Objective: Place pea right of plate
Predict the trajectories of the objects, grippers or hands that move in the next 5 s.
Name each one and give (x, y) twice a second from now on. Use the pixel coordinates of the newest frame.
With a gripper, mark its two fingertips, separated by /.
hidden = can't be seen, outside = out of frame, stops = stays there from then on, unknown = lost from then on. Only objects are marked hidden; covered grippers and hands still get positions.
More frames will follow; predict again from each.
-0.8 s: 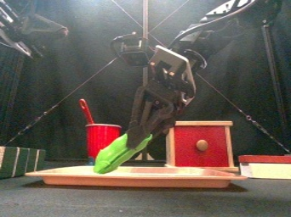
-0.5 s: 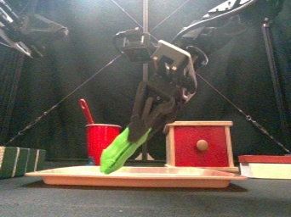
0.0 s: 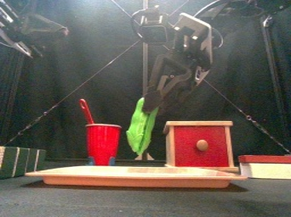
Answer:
green toy pea pod: (142, 126) (207, 126) (259, 128) (271, 135) (283, 143) (284, 152) (281, 169) (283, 168) (283, 168) (286, 168) (288, 168)
right gripper: (146, 111)/(153, 114) (208, 110)/(208, 111) (258, 113)/(252, 112) (272, 127)/(264, 124) (286, 140)/(276, 137) (289, 144)/(286, 141) (289, 146)/(285, 147) (289, 147)/(282, 151) (289, 154)/(284, 157) (289, 169)/(289, 169) (289, 171)/(289, 170)

